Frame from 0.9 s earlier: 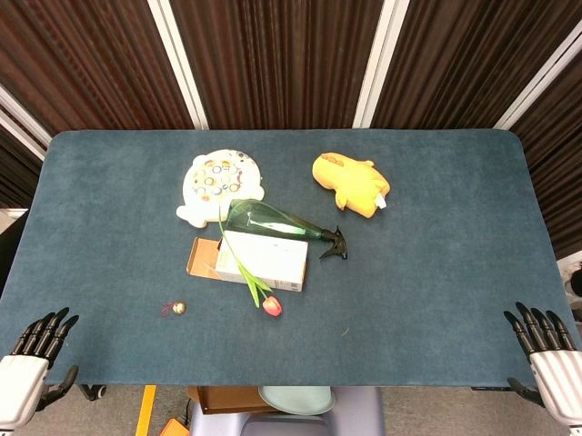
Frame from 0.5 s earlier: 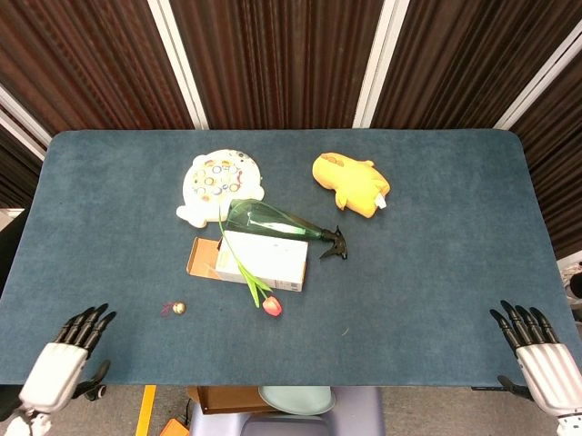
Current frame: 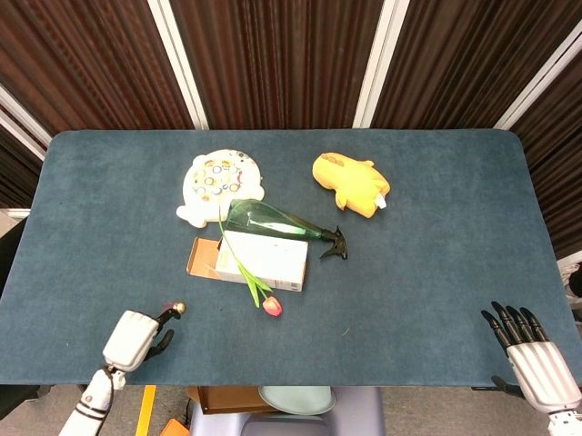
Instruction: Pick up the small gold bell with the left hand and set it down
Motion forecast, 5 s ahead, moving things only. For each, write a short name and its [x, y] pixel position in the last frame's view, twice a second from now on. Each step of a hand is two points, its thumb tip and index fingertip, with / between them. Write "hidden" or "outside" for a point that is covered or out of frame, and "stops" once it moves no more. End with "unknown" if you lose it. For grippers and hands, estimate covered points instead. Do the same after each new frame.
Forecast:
small gold bell: [178, 308] [178, 308] [178, 308] [178, 308] [178, 308] [178, 308] [179, 308] [181, 308] [179, 309] [170, 314] [163, 306]
left hand: [172, 331]/[179, 316] [176, 317]/[181, 304] [178, 308]/[182, 298] [179, 307]/[181, 301] [177, 308]/[180, 302] [175, 308]/[178, 303] [176, 308]/[177, 303] [176, 308]/[177, 303] [173, 308]/[174, 304] [165, 313]/[164, 309] [157, 306]/[156, 302]

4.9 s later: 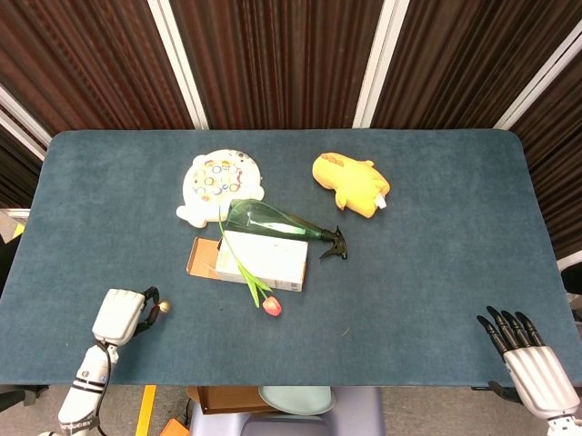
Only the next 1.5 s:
left hand: [157, 306]/[156, 302] [156, 306]/[155, 302] [156, 312]/[162, 294] [92, 372]/[94, 325]

